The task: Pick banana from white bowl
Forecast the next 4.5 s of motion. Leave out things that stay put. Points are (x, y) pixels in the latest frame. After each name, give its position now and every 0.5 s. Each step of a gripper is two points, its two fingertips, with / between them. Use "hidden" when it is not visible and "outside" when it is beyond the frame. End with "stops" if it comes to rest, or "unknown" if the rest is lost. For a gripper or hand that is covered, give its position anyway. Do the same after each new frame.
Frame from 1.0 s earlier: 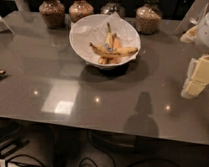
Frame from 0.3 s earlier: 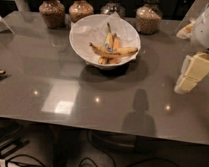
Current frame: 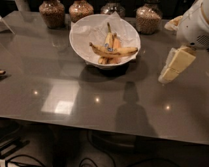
robot gripper: (166, 27)/(163, 81) (145, 13)/(139, 66) (123, 5)/(118, 56) (122, 9)/(117, 57) (121, 20)/(116, 59) (117, 34)/(114, 56) (115, 41)/(114, 57) (114, 45)/(113, 60) (113, 48)/(112, 61) (114, 45)/(113, 57)

